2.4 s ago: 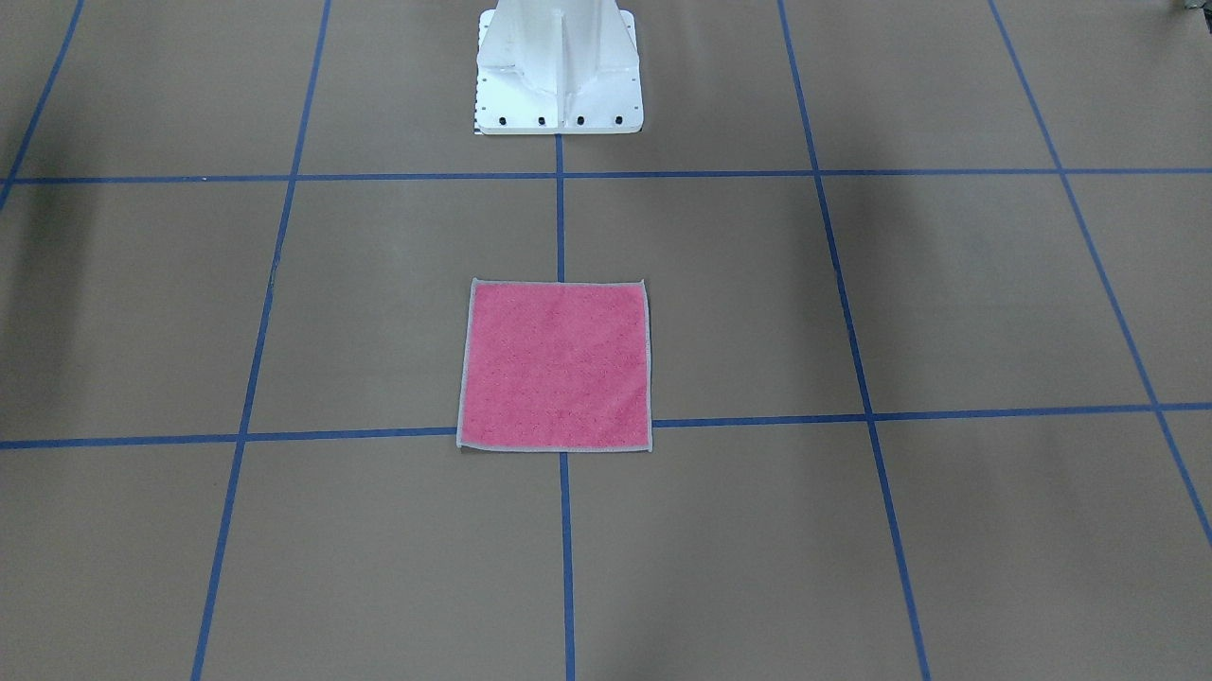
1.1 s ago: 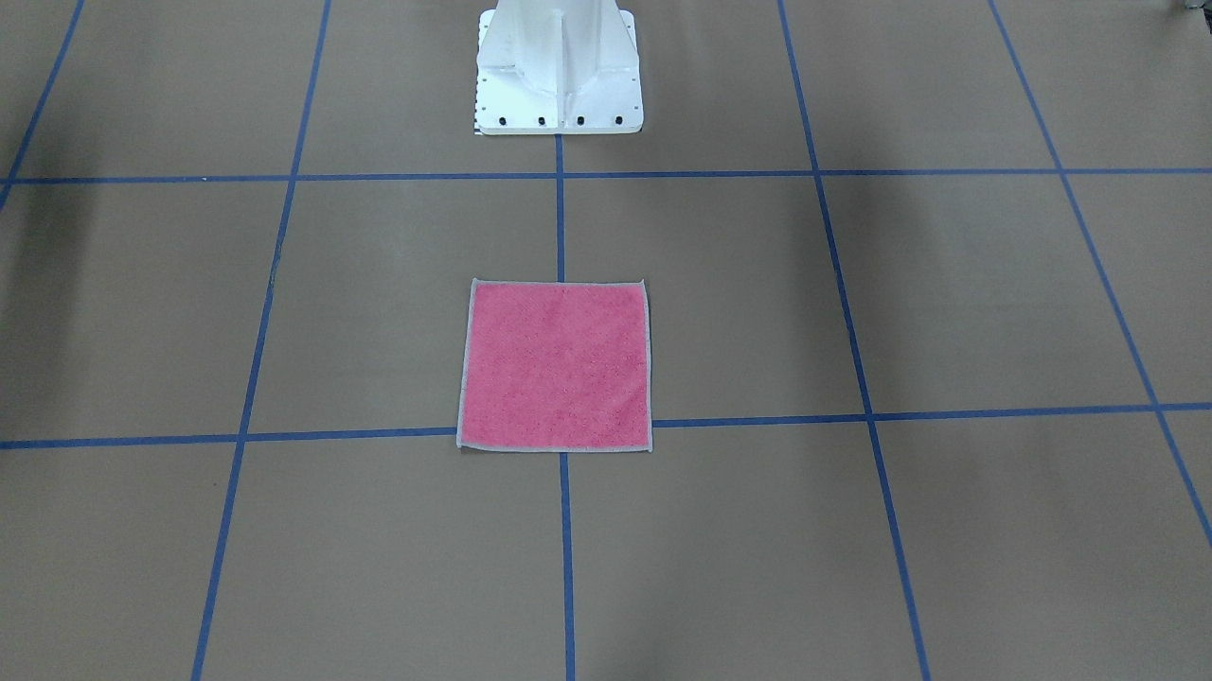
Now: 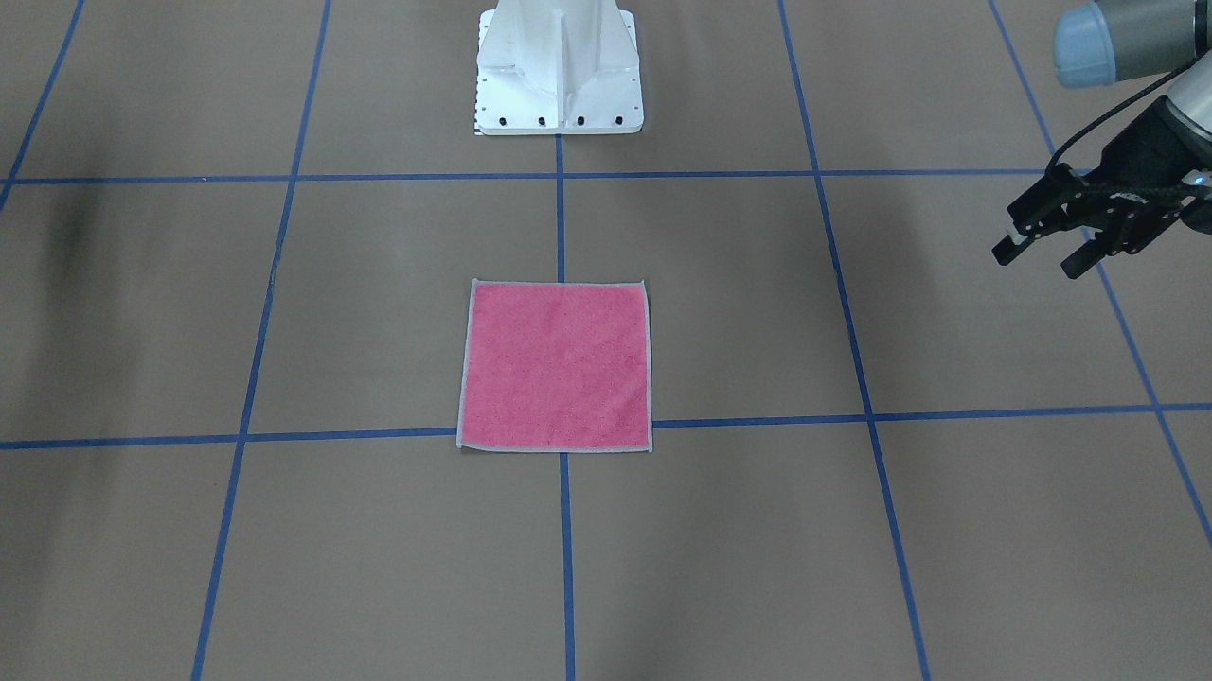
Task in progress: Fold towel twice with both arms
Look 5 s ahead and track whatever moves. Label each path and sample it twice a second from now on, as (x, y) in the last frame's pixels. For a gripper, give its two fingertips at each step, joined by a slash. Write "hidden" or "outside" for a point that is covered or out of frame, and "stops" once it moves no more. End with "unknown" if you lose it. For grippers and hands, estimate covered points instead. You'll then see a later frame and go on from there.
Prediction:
robot's left gripper: (1063, 273)/(998, 258) (1050, 236)/(981, 209) (1047, 225)/(976, 194) (1031, 229)/(962, 198) (924, 237)/(861, 218) (821, 247)/(761, 242) (776, 253)/(718, 255) (763, 253)/(706, 256) stops
robot's right gripper: outside outside (5, 294)/outside (100, 306)/(31, 312) (268, 306)/(200, 306) (395, 291)/(333, 284) (461, 272)/(403, 260) (488, 279)/(439, 255) (500, 288)/(462, 266) (496, 292)/(462, 271) (487, 290)/(467, 278)

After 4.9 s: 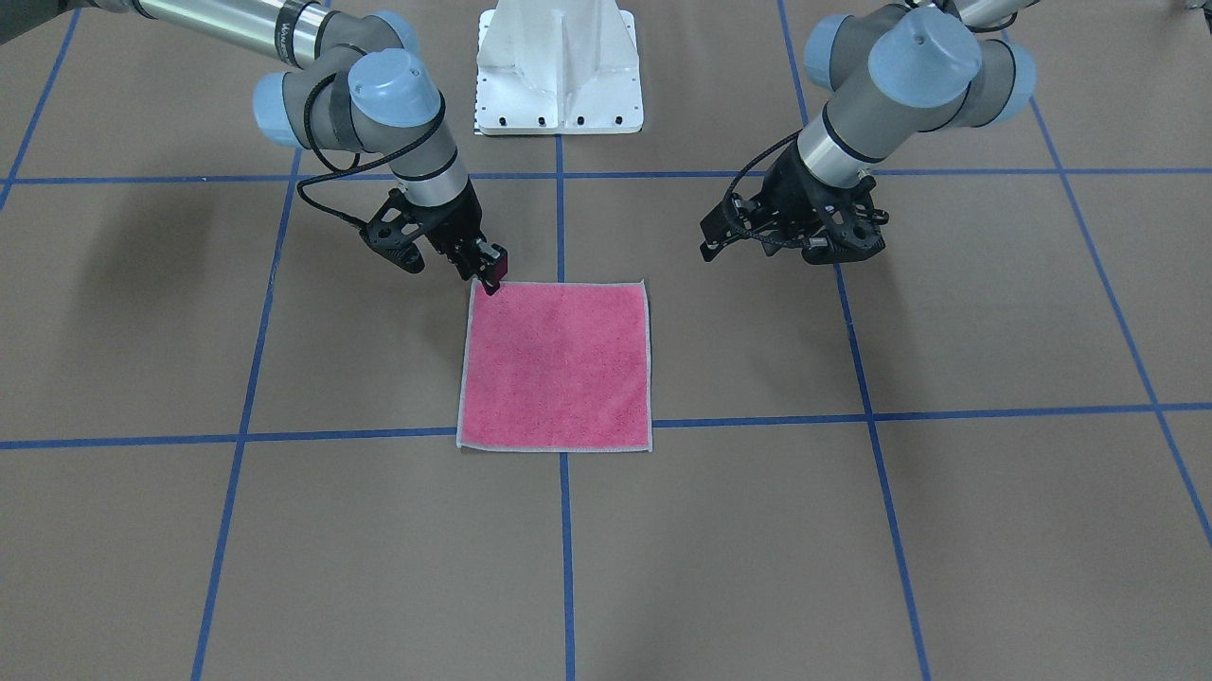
robot's left gripper: (763, 254)/(705, 257) (763, 255)/(706, 259) (736, 257)/(682, 268) (675, 247)/(623, 260) (660, 262)/(615, 274) (653, 267)/(620, 276) (646, 270)/(619, 277) (641, 271)/(620, 277) (635, 274)/(623, 277) (625, 279)/(625, 279) (619, 263)/(619, 263)
robot's right gripper: (492, 292)/(463, 274) (478, 286)/(473, 283) (470, 278)/(470, 278) (466, 273)/(466, 273) stops

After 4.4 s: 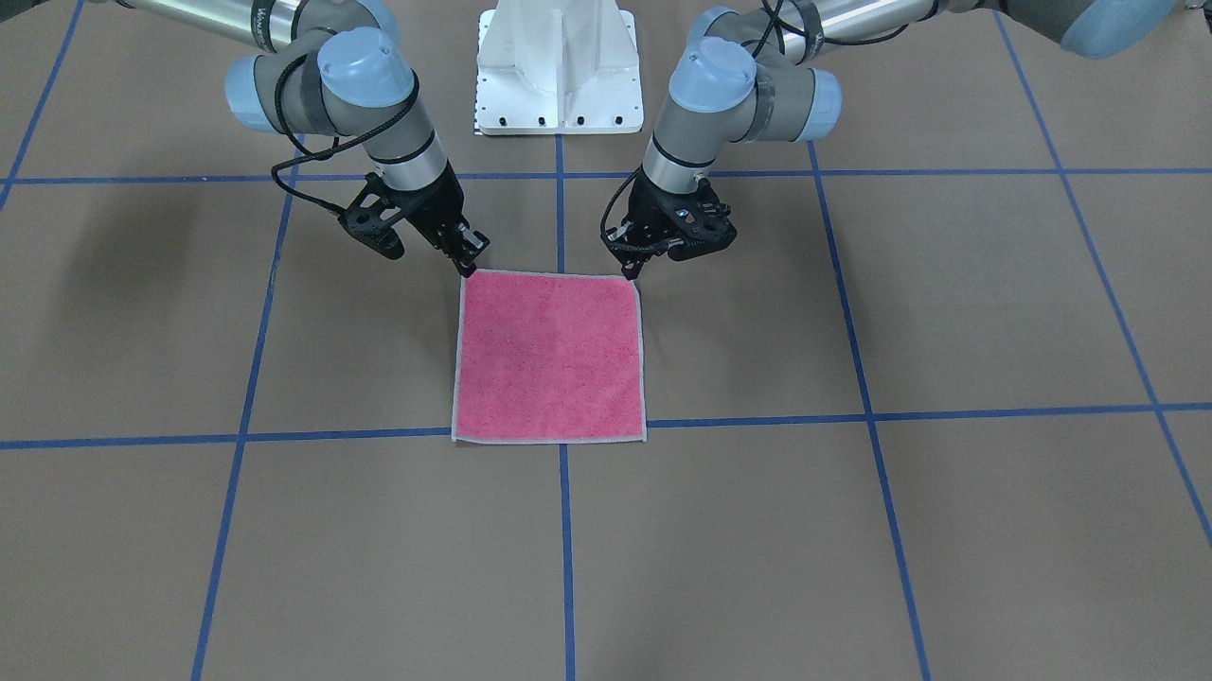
pink and grey towel: (549, 356) (549, 350) (553, 333) (560, 309) (562, 300) (560, 299) (559, 297) (560, 311) (561, 324) stops
robot's left gripper: (626, 279)/(626, 279) (620, 266)/(620, 266) (618, 239)/(618, 239) (626, 212)/(626, 212) (626, 209)/(626, 209) (622, 206)/(622, 206) (627, 233)/(627, 233) (627, 275)/(627, 275) (635, 300)/(635, 300) (630, 318)/(630, 318) (633, 329)/(633, 329)
robot's right gripper: (465, 272)/(465, 272) (465, 269)/(465, 269) (465, 259)/(465, 259) (468, 235)/(468, 235) (478, 214)/(478, 214) (480, 205)/(480, 205) (470, 240)/(470, 240) (469, 284)/(469, 284) (470, 303)/(470, 303) (472, 310)/(472, 310) (476, 318)/(476, 318)

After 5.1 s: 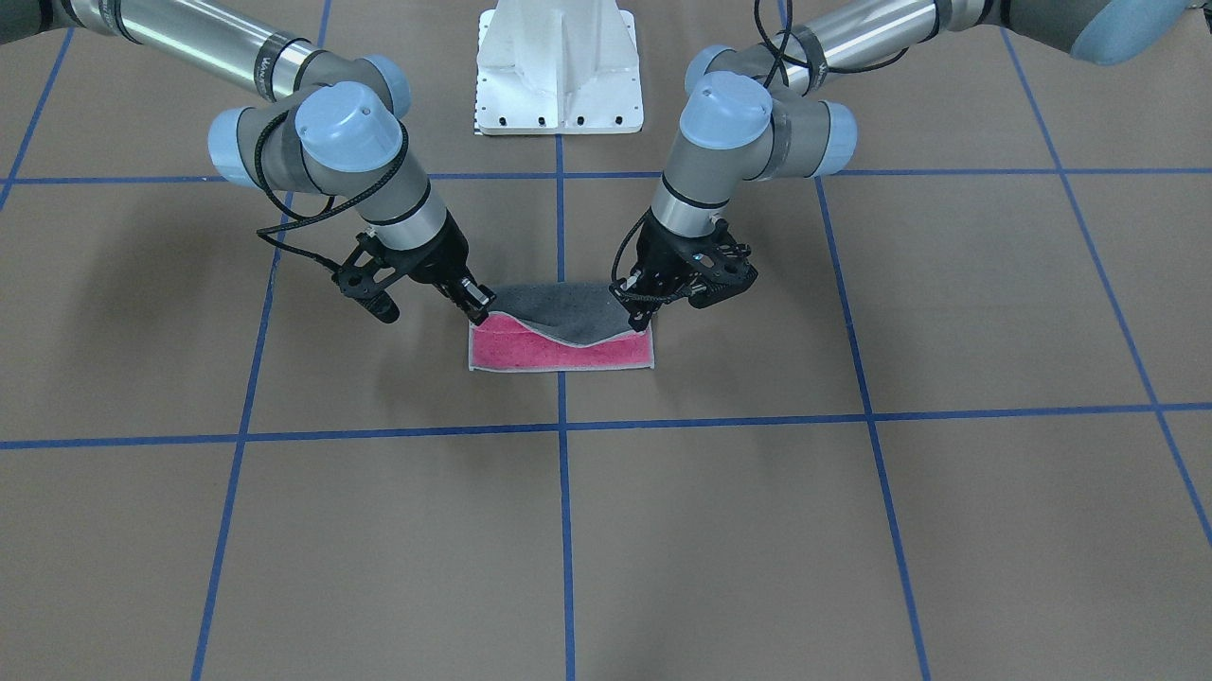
pink and grey towel: (561, 327) (561, 328) (561, 329) (561, 329) (561, 329) (561, 329) (561, 329) (561, 329) (562, 318) (566, 295) (570, 272)
robot's left gripper: (634, 330)/(634, 330) (640, 335)/(640, 335) (642, 336)/(642, 336) (663, 336)/(635, 349) (676, 321)/(627, 342) (674, 314)/(624, 335) (673, 314)/(623, 335) (672, 313)/(622, 334) (671, 313)/(621, 333) (669, 306)/(619, 325) (669, 303)/(619, 322)
robot's right gripper: (478, 320)/(478, 320) (475, 327)/(475, 327) (495, 349)/(470, 329) (501, 361)/(457, 325) (499, 356)/(458, 320) (494, 330)/(463, 298) (486, 319)/(461, 293) (482, 312)/(463, 292) (479, 294)/(479, 293) (503, 242)/(503, 242) (538, 187)/(537, 185)

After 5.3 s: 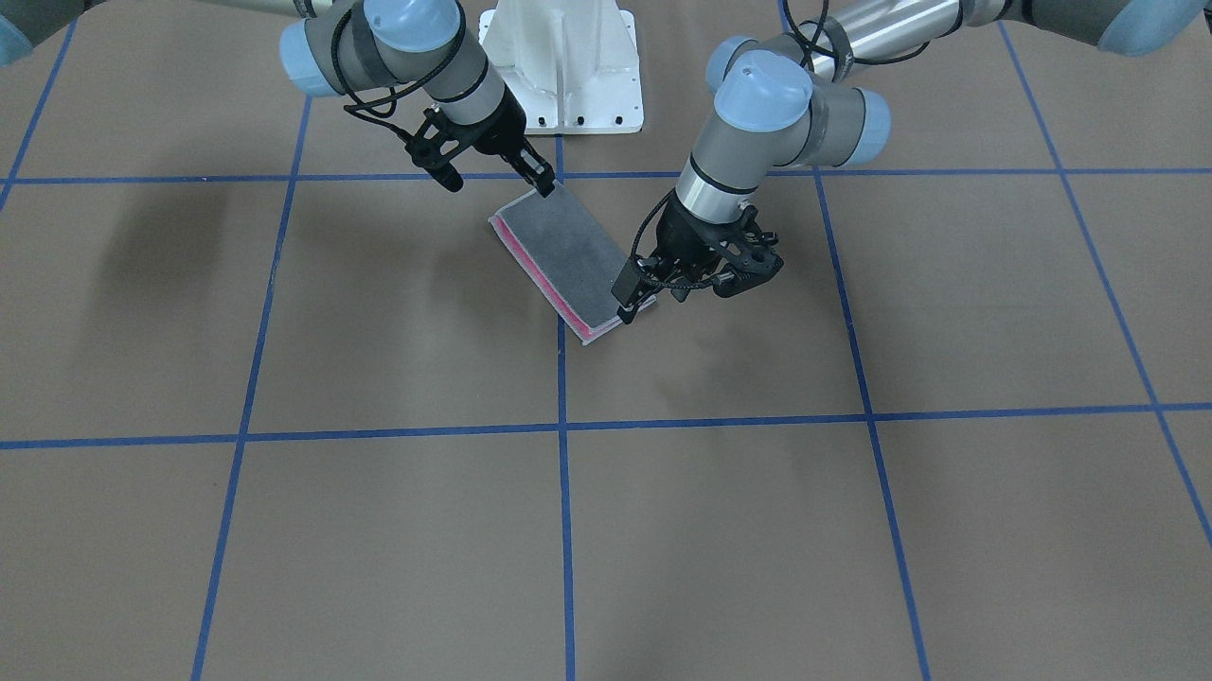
robot's left gripper: (673, 302)/(623, 322) (673, 298)/(627, 315) (663, 289)/(628, 300) (642, 259)/(612, 267) (642, 267)/(620, 273) (641, 266)/(619, 271) (644, 272)/(621, 278) (646, 277)/(623, 282) (645, 279)/(625, 284) (641, 280)/(628, 283) (634, 282)/(634, 282)
robot's right gripper: (544, 194)/(531, 181) (522, 245)/(486, 210) (510, 260)/(473, 223) (496, 281)/(458, 243) stops

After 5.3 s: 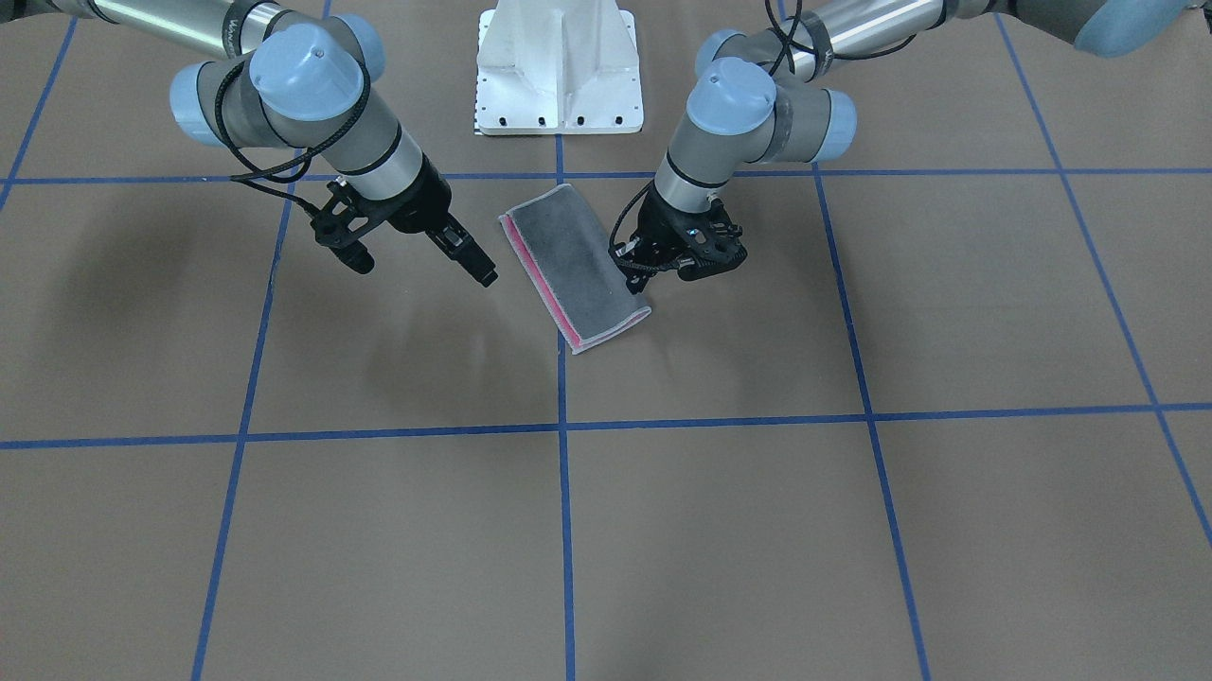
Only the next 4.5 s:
pink and grey towel: (574, 269) (577, 287) (581, 310) (585, 332) (587, 346) stops
robot's left gripper: (631, 291)/(631, 291) (621, 328)/(621, 328) (615, 381)/(614, 381) (630, 384)/(602, 393) (690, 320)/(639, 333) (649, 282)/(621, 291) (644, 274)/(622, 282) (641, 271)/(620, 278) stops
robot's right gripper: (488, 283)/(450, 245) (483, 286)/(445, 247) (476, 289)/(438, 250) (471, 295)/(434, 256) (419, 327)/(382, 287) (379, 341)/(340, 302) stops

